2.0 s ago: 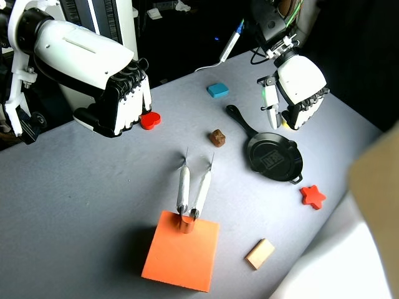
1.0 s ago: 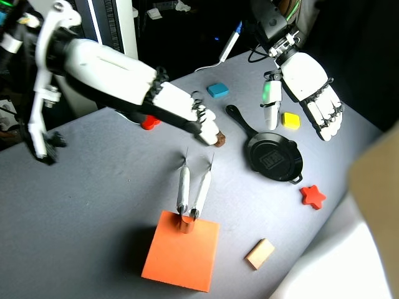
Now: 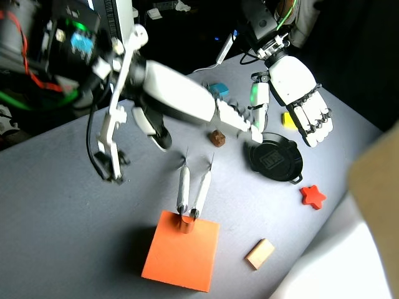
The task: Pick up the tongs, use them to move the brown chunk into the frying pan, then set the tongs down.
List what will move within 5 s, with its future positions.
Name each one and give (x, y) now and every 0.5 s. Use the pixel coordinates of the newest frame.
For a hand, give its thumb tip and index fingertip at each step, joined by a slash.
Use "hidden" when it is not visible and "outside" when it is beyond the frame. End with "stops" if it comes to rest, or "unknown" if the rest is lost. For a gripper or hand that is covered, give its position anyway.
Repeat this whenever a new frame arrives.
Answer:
left robot hand: (166, 147)/(257, 142) (164, 161)/(249, 180) (168, 164)/(246, 196) (165, 173)/(242, 207) (162, 177)/(240, 212) (163, 180)/(238, 214) (163, 182)/(237, 217) (165, 185)/(235, 220) (169, 189)/(232, 224) (173, 191)/(221, 226) (173, 191)/(204, 215)

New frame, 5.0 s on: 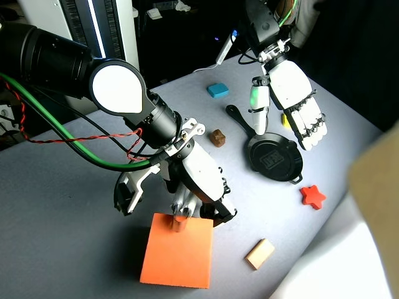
metal tongs with white grips: (188, 191) (184, 191) (185, 172) (188, 159) (193, 147) (195, 141) (194, 142) (193, 144) (193, 147) (191, 149) (190, 151)
left robot hand: (173, 191)/(204, 215) (171, 190)/(200, 215) (172, 173)/(204, 207) (177, 160)/(207, 196) (183, 147)/(210, 185) (186, 141)/(211, 178) (187, 142)/(209, 179) (188, 142)/(207, 179) (187, 145)/(206, 181) (185, 146)/(204, 183) (184, 148)/(203, 184)
right robot hand: (260, 133)/(307, 149) (261, 133)/(309, 148) (258, 132)/(305, 148) (260, 132)/(308, 148) (262, 132)/(311, 148) (265, 131)/(314, 147) (268, 129)/(316, 145) (271, 128)/(318, 143) (275, 128)/(323, 142) (277, 127)/(326, 139) (277, 127)/(326, 139)

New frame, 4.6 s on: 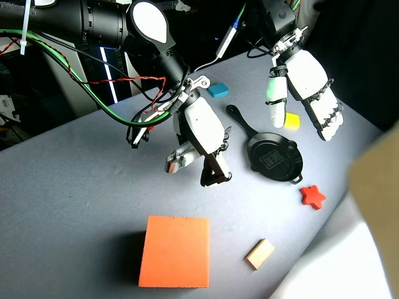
metal tongs with white grips: (191, 149) (190, 151) (190, 153) (191, 153) (194, 148) (202, 145) (204, 142) (216, 140) (241, 143) (266, 149) (263, 152)
left robot hand: (185, 146)/(203, 183) (184, 149)/(203, 184) (183, 151)/(201, 185) (183, 153)/(193, 179) (185, 148)/(191, 177) (189, 150)/(194, 173) (191, 149)/(196, 172) (203, 150)/(209, 172) (228, 154)/(234, 175) (249, 160)/(259, 177) (249, 161)/(262, 182)
right robot hand: (277, 127)/(327, 139) (277, 127)/(326, 139) (277, 126)/(326, 139) (278, 126)/(328, 138) (277, 126)/(326, 138) (282, 127)/(330, 139) (291, 128)/(339, 140) stops

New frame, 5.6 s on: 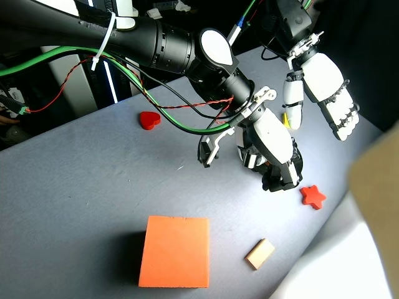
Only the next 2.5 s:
metal tongs with white grips: (257, 150) (234, 145) (211, 146) (205, 152) (204, 159) (203, 167)
left robot hand: (245, 158)/(264, 186) (222, 152)/(250, 182) (197, 151)/(231, 177) (190, 149)/(228, 174) (191, 146)/(232, 172) (191, 143)/(236, 171)
right robot hand: (294, 128)/(342, 139) (294, 128)/(342, 139) (285, 128)/(333, 142) (272, 129)/(320, 145) (258, 129)/(306, 148) (245, 130)/(292, 151)

